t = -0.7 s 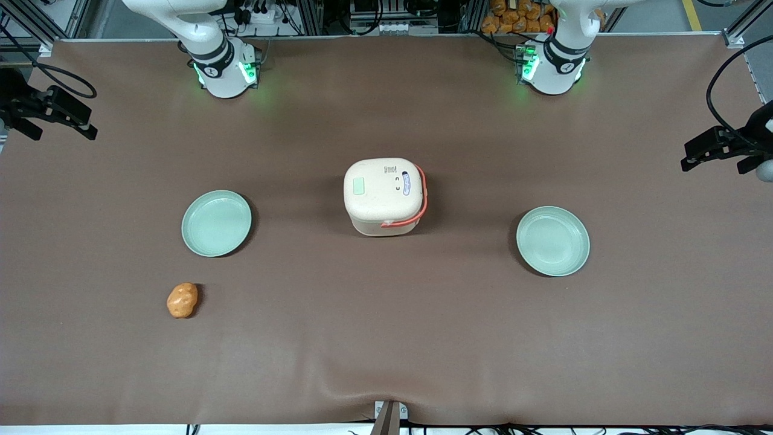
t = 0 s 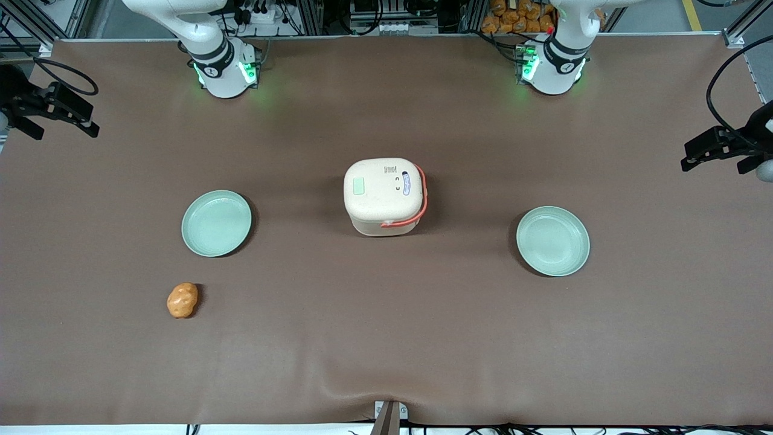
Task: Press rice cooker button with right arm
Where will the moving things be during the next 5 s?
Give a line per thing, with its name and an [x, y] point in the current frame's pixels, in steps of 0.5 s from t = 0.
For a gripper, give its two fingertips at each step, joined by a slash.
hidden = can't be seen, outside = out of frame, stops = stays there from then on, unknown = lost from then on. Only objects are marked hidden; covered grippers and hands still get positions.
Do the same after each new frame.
gripper: [45, 136]/[96, 133] [48, 136]/[98, 133] [73, 138]/[123, 131] [167, 141]/[210, 133] [293, 161]/[305, 160] [348, 183]/[349, 183] [354, 183]/[354, 183] stops

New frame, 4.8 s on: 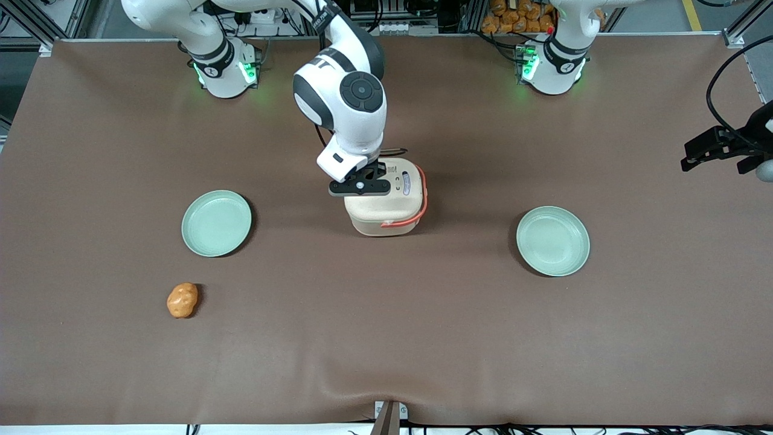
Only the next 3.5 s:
gripper: [357, 186]/[357, 186] [347, 180]/[362, 180] [287, 155]/[334, 157] [150, 136]/[201, 138] [24, 112]/[76, 117] [6, 107]/[56, 110] [18, 99]/[67, 99] [18, 99]/[69, 98]

